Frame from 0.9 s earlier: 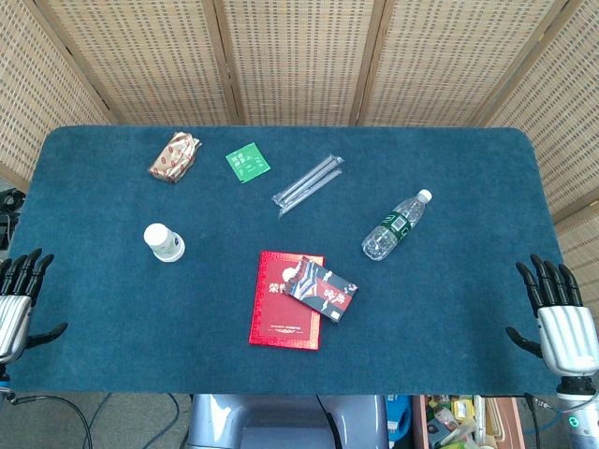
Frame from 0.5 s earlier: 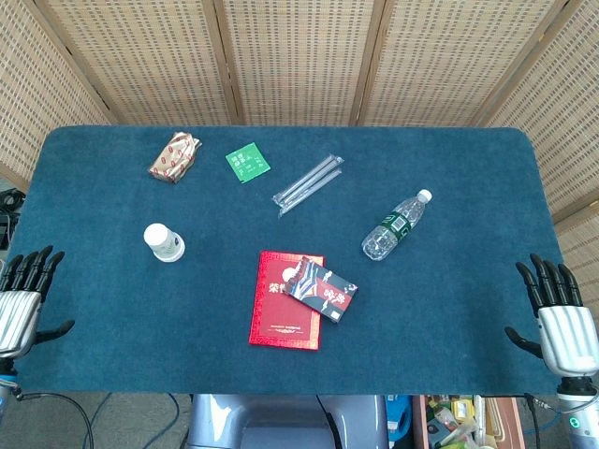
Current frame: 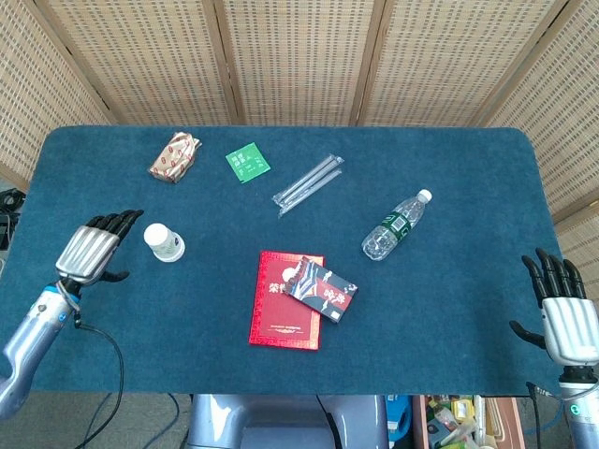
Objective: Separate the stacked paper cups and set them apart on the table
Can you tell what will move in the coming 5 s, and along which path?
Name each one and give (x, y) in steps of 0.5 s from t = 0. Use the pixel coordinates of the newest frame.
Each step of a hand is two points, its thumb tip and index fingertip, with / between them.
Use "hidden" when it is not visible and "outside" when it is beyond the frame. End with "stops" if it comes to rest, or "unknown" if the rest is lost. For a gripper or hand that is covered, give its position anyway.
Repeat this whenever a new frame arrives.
white paper cup: (164, 242) (164, 242) (164, 242) (166, 237) (210, 229) (279, 232) (311, 239) (315, 243) stops
white paper cup: (166, 244) (166, 244) (166, 244) (168, 238) (215, 230) (283, 233) (315, 240) (319, 245) (322, 248) stops
left robot hand: (128, 273)/(143, 211) (150, 256)/(168, 212) (155, 253)/(168, 221) (156, 247)/(162, 216) (198, 239)/(197, 209) (264, 240)/(265, 211) (296, 246)/(298, 217) (302, 250)/(303, 221) (306, 253)/(307, 224) stops
right robot hand: (510, 322)/(522, 256) (517, 320)/(531, 254) (516, 321)/(530, 255) (512, 321)/(523, 256) (493, 302)/(496, 244) (447, 276)/(434, 237) (392, 267)/(373, 237) (360, 263)/(339, 238) (341, 259)/(319, 239) (339, 255)/(323, 240) (340, 254)/(326, 241)

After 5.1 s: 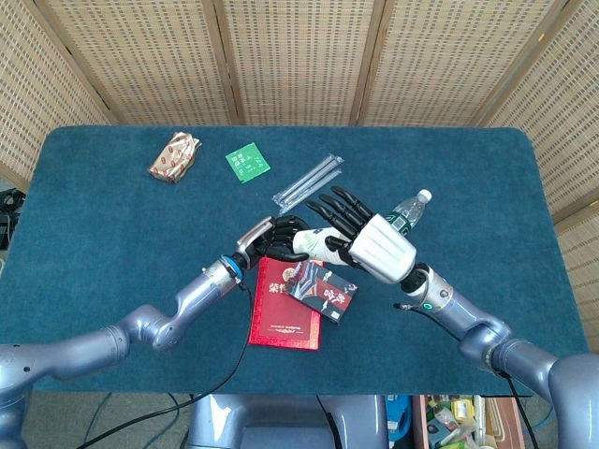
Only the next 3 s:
white paper cup: (319, 245) (311, 240) (276, 229) (219, 222) (180, 228) (191, 224) (207, 210)
white paper cup: (325, 247) (332, 244) (354, 243) (395, 249) hidden (416, 289) (422, 293)
left robot hand: (309, 256)/(310, 228) (300, 251)/(301, 224) (265, 240)/(266, 213) (208, 230)/(210, 202) (168, 236)/(174, 207) (169, 245)/(175, 193) (132, 246)/(124, 183)
right robot hand: (340, 254)/(327, 241) (347, 251)/(335, 239) (369, 248)/(357, 234) (398, 247)/(381, 231) (398, 265)/(376, 254) (386, 271)/(362, 261) (442, 270)/(426, 220)

